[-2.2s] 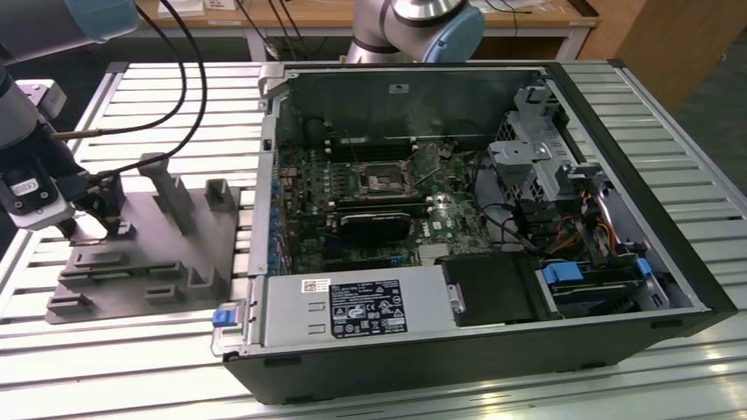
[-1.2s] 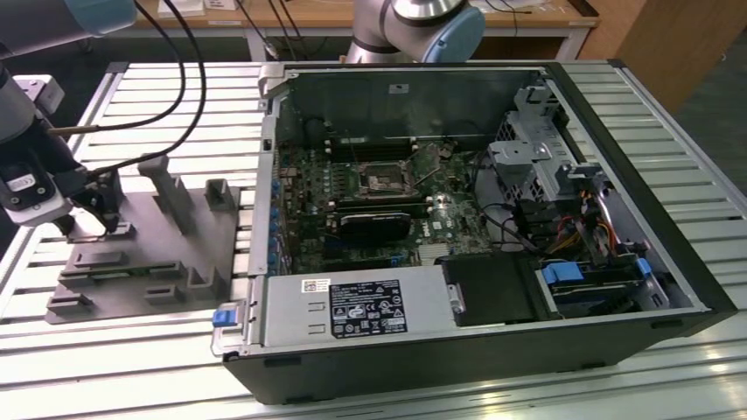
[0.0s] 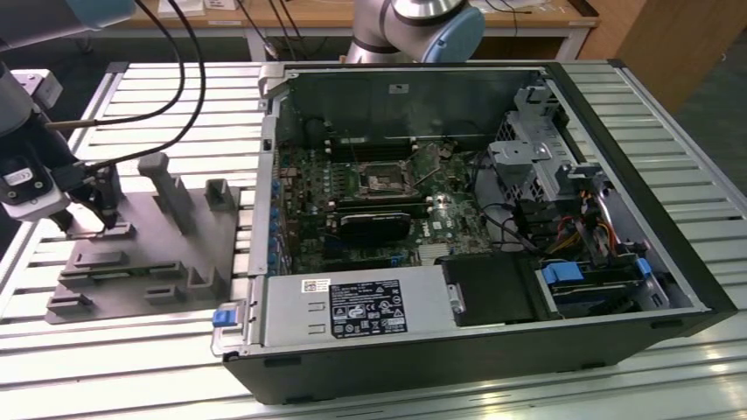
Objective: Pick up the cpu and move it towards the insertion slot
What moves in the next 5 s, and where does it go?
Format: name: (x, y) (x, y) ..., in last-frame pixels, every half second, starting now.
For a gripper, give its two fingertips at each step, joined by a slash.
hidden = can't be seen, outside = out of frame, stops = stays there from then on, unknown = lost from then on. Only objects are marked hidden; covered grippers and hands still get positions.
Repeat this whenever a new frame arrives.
silver square CPU chip: (85, 222) (85, 220) (84, 218) (83, 216) (82, 214) (81, 212) (80, 211) (80, 209) (79, 207) stops
gripper: (119, 232)/(83, 235) (119, 230)/(83, 233) (118, 228)/(82, 231) (117, 226)/(81, 229) (116, 224)/(80, 227) (116, 222)/(79, 225) (115, 221)/(79, 223) (114, 219)/(78, 222) stops

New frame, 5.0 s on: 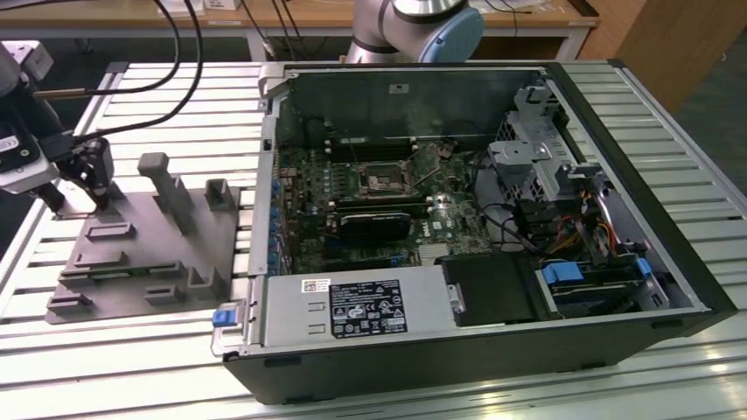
silver square CPU chip: (76, 203) (75, 201) (74, 199) (74, 197) (72, 195) (71, 194) (70, 192) (70, 190) (69, 188) stops
gripper: (112, 214)/(75, 216) (111, 212)/(74, 215) (110, 211)/(73, 213) (109, 209)/(72, 212) (108, 208)/(71, 210) (107, 206)/(70, 209) (107, 205)/(69, 207) (106, 203)/(68, 206) (105, 202)/(67, 204) stops

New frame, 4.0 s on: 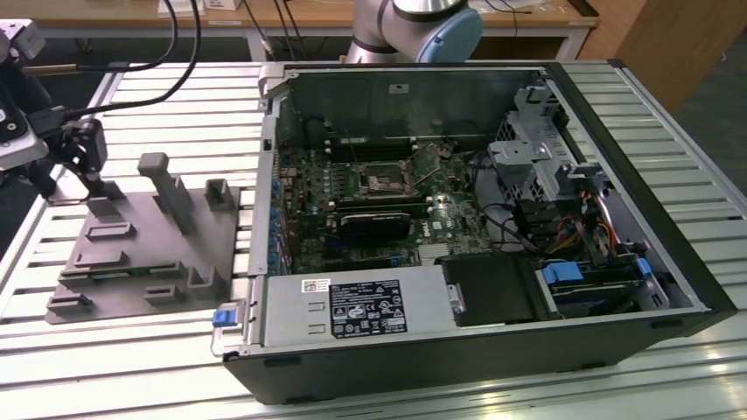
silver square CPU chip: (69, 188) (68, 186) (67, 184) (65, 182) (64, 180) (62, 177) (60, 175) (59, 173) (57, 170) (55, 168) (53, 166)
gripper: (105, 202)/(67, 204) (103, 200)/(65, 202) (102, 197)/(64, 200) (100, 195)/(62, 198) (99, 193)/(60, 196) (97, 191)/(58, 193) (96, 189)/(57, 191) (95, 186)/(55, 189) (93, 184)/(53, 187) stops

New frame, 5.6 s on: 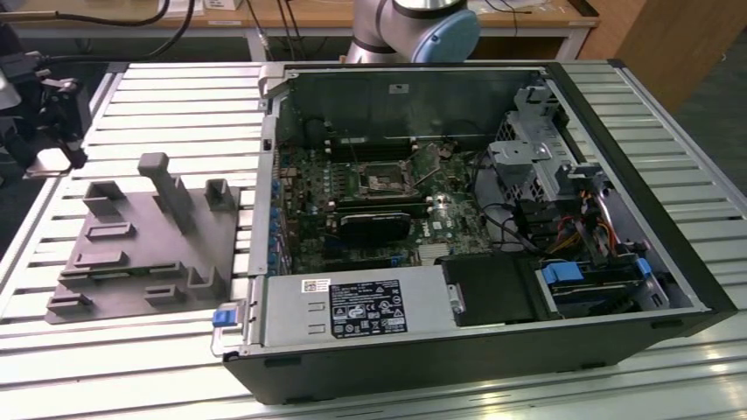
silver square CPU chip: (50, 162) (48, 159) (46, 156) (43, 153) (41, 149) (38, 146) (35, 141) (31, 136) (28, 130) (23, 125) (19, 120)
gripper: (88, 177)/(47, 179) (86, 174)/(45, 176) (84, 171)/(42, 174) (82, 169)/(40, 171) (79, 166)/(37, 168) (77, 162)/(35, 165) (75, 159)/(32, 161) (72, 155)/(28, 157) (68, 150)/(24, 152) (65, 145)/(20, 147) (61, 140)/(16, 142)

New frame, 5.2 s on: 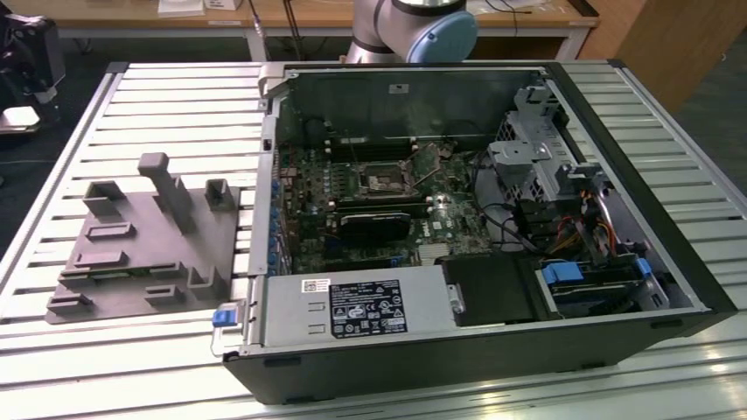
silver square CPU chip: (17, 118) (13, 112) (8, 107) (4, 99) (1, 91) (4, 86) (8, 80) (14, 74) (25, 72) (38, 72) (50, 71)
gripper: (60, 138)/(14, 140) (56, 133)/(10, 135) (52, 128)/(5, 130) (46, 121)/outside (42, 114)/outside (47, 108)/outside (52, 102)/(5, 103) (56, 93)/(11, 95) (60, 92)/(15, 93) (73, 91)/(28, 93) (88, 91)/(44, 92)

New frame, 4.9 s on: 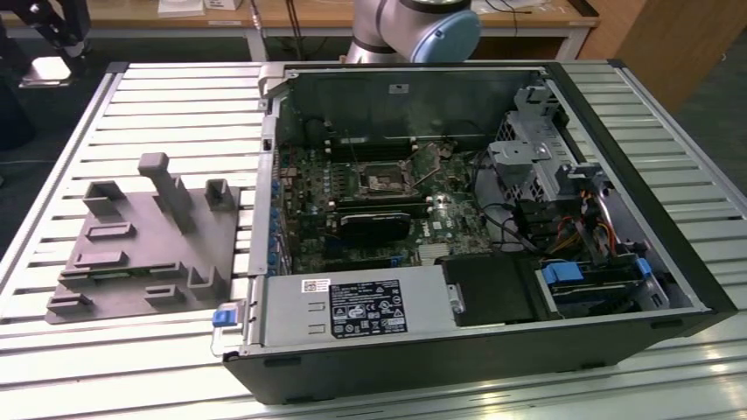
silver square CPU chip: (48, 71) (60, 70) (73, 70) (86, 69) (100, 68) (113, 68) (125, 67) (136, 67) (147, 66) (158, 66) (168, 66)
gripper: (85, 91)/(40, 92) (99, 90)/(55, 92) (112, 89)/(68, 91) (124, 89)/(80, 90) (135, 88)/(92, 90) (146, 87)/(103, 89) (157, 87)/(115, 88) (168, 86)/(125, 87) (178, 85)/(136, 87) (187, 85)/(145, 86) (197, 84)/(155, 85)

